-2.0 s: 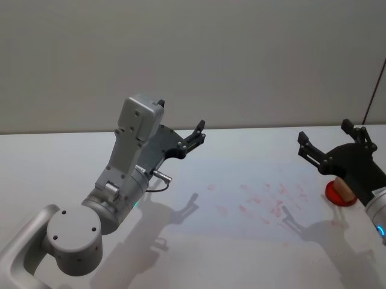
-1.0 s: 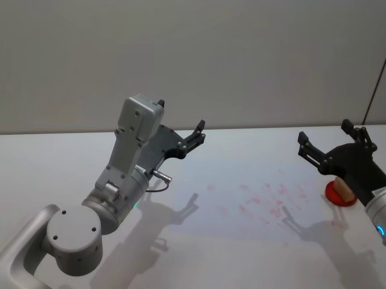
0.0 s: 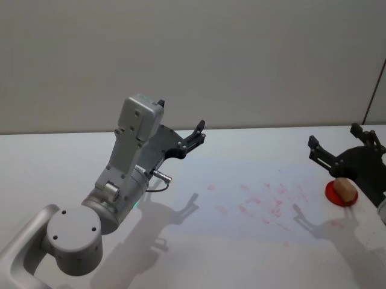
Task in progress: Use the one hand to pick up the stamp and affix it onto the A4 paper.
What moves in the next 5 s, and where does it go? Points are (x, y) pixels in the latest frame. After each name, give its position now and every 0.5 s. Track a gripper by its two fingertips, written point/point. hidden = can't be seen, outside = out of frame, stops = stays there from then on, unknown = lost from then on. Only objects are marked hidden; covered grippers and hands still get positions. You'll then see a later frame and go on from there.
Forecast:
robot's right gripper: (311, 142)/(351, 129) (328, 154)/(367, 142) (341, 163)/(379, 152) (341, 173)/(377, 162) (336, 178)/(372, 167) (332, 183)/(367, 172) (332, 186)/(367, 176) (332, 188)/(367, 178) (329, 190)/(364, 182) (329, 190)/(357, 183) (333, 189)/(346, 186)

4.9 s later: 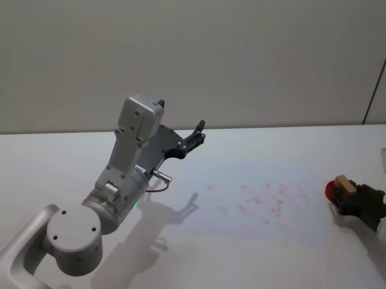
wooden stamp: (344, 188) (333, 182) (321, 175) (313, 186) (306, 201) (307, 212) (309, 220) (309, 223) (307, 220) (302, 212) (308, 198)
white paper with red marks: (247, 199) (247, 199) (247, 199) (247, 199) (247, 199) (247, 199) (247, 199) (246, 200) (244, 200) (240, 200) (239, 200)
robot's right gripper: (333, 189)/(347, 185) (331, 185)/(339, 183) (317, 172)/(325, 170) (301, 190)/(308, 187) (299, 203)/(306, 199) (301, 215)/(308, 211) (304, 222)/(311, 217) (303, 225)/(310, 221) (302, 228)/(309, 224) (295, 223)/(302, 219) (295, 193)/(302, 190)

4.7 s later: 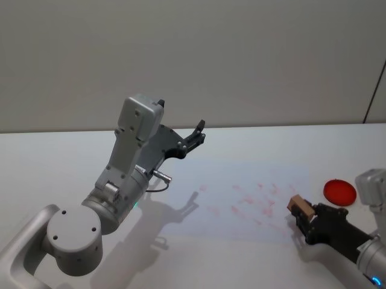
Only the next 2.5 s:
wooden stamp: (300, 209) (312, 190) (326, 181) (343, 185) (349, 187) (345, 189)
robot's right gripper: (294, 211)/(301, 207) (300, 185)/(307, 181) (321, 181)/(329, 178) (338, 185)/(346, 183) (343, 188)/(350, 185) (339, 185)/(348, 183)

